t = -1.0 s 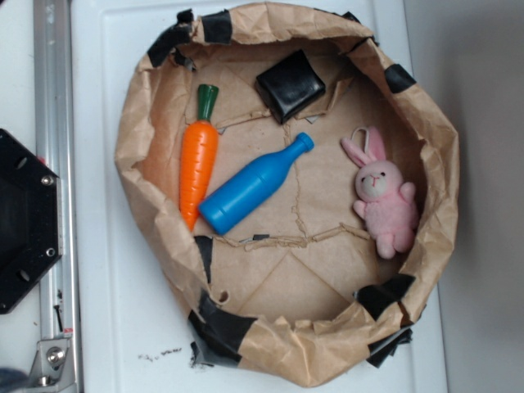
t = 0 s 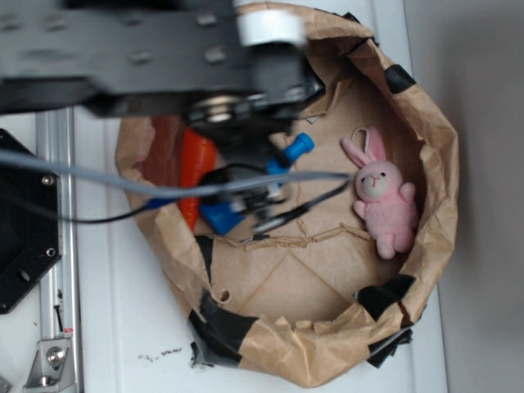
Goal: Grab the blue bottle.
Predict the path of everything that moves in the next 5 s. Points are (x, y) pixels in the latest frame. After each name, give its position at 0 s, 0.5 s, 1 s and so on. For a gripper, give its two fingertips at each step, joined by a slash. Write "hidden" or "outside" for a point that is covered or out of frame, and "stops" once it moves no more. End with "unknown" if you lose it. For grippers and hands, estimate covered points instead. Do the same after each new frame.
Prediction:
blue plastic bottle: (253, 185) (246, 187) (229, 190) (214, 188) (204, 183) (208, 182) (267, 198) (296, 208) (292, 228) (290, 228) (281, 226)
orange toy carrot: (197, 160) (190, 160) (186, 158) (185, 154) (181, 152) (185, 150) (227, 149) hidden hidden (253, 151) (253, 151)
black square block: (291, 86) hidden hidden (295, 87) (295, 87) (295, 86) (299, 81) stops
black robot gripper: (233, 160)/(287, 165) (301, 180)/(361, 188) (269, 205)/(328, 219) (228, 206)/(287, 219) (215, 207)/(274, 222) (209, 208)/(267, 223) (228, 204)/(282, 218) (253, 203)/(308, 215) (250, 205)/(314, 211) (278, 214)/(338, 216) (278, 228)/(336, 239)

